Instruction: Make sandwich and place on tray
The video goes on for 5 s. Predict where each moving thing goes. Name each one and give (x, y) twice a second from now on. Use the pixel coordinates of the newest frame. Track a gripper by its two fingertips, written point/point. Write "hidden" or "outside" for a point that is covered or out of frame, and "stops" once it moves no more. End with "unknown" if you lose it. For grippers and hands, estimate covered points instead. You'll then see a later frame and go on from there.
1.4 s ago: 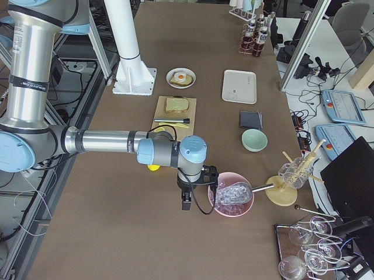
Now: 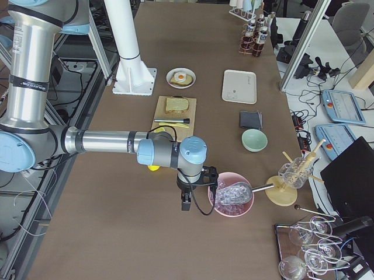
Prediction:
robot's left gripper: (211, 1)/(209, 5) (213, 1)/(211, 4) (214, 0)/(211, 4) (219, 1)/(216, 4) (225, 12)/(222, 14) (226, 25)/(223, 26) (222, 34)/(220, 36) (217, 39)/(215, 44) stops
robot's right gripper: (185, 187)/(185, 207) (187, 183)/(188, 203) (194, 177)/(196, 197) (208, 165)/(212, 184) (216, 145)/(222, 162) (215, 119)/(218, 134) (207, 105)/(206, 119) (192, 99)/(190, 112) (180, 101)/(178, 114) (173, 105)/(171, 115) (168, 106)/(167, 115)

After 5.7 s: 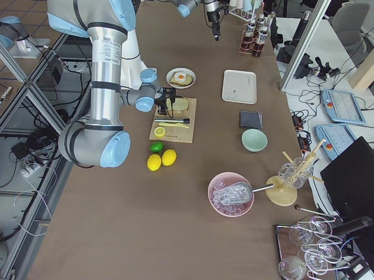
plain bread slice: (177, 105) (180, 100) (184, 95) (187, 87) (188, 76) (186, 75) (183, 74) (182, 75) (182, 75) hidden hidden
robot's left gripper: (217, 39)/(215, 44) (217, 39)/(215, 44) (217, 40)/(215, 44) (217, 39)/(215, 44) (217, 39)/(215, 43) (218, 39)/(216, 43) (218, 39)/(216, 44) (218, 39)/(216, 44) (217, 39)/(215, 44) (214, 42)/(213, 46) (202, 52)/(202, 56)
robot's right gripper: (166, 109)/(165, 115) (166, 110)/(166, 111) (170, 103)/(170, 104) (176, 89)/(176, 90) (179, 74)/(179, 75) (176, 72)/(176, 73) (173, 75)/(173, 75) (171, 76)/(171, 77) (181, 73)/(178, 82) (201, 87)/(199, 99) (226, 119)/(230, 132)

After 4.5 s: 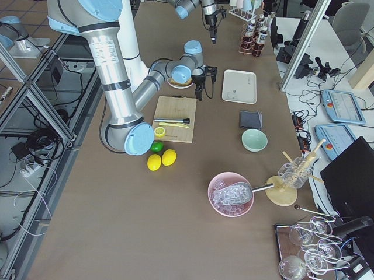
plain bread slice: hidden hidden (182, 75) (182, 75) (182, 74) (189, 73) (204, 72) (219, 71) (234, 75) (241, 79) (242, 80)
round white plate: (181, 78) (181, 78) (181, 78) (181, 78) (181, 78) (188, 77) (202, 76) (216, 74) (231, 78) (238, 81) (239, 83)
bread slice with fried egg: (181, 79) (181, 79) (181, 79) (181, 79) (181, 79) (188, 78) (203, 77) (217, 76) (232, 80) (239, 83) (240, 85)
robot's left gripper: (213, 42)/(212, 47) (201, 53)/(201, 57) (190, 62)/(190, 66) (185, 68)/(184, 72) (183, 71)/(183, 73) (183, 73)/(183, 73) (190, 69)/(190, 69) (213, 67)/(213, 67) (231, 71)/(231, 71) (238, 75)/(238, 75) (239, 73)/(238, 75)
robot's right gripper: (202, 89)/(201, 101) (228, 121)/(231, 135) (227, 151)/(233, 169) (220, 169)/(228, 189) (221, 169)/(228, 189) (221, 169)/(229, 189) (221, 171)/(228, 191) (220, 173)/(227, 193) (219, 176)/(226, 195) (218, 179)/(224, 199) (216, 180)/(222, 201)

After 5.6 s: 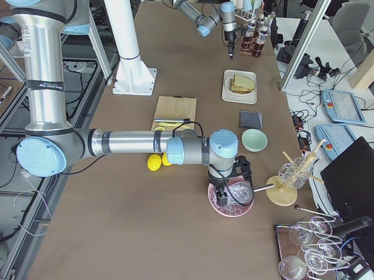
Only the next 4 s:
robot's left gripper: (231, 58)/(229, 62) (221, 34)/(219, 38) (221, 9)/(218, 14) outside outside outside stops
robot's right gripper: (213, 182)/(219, 202) (213, 183)/(218, 203) (212, 183)/(218, 203) (212, 183)/(217, 204) (210, 185)/(215, 206) (204, 190)/(208, 211) (203, 191)/(207, 212) (204, 189)/(207, 210) (204, 182)/(206, 203)

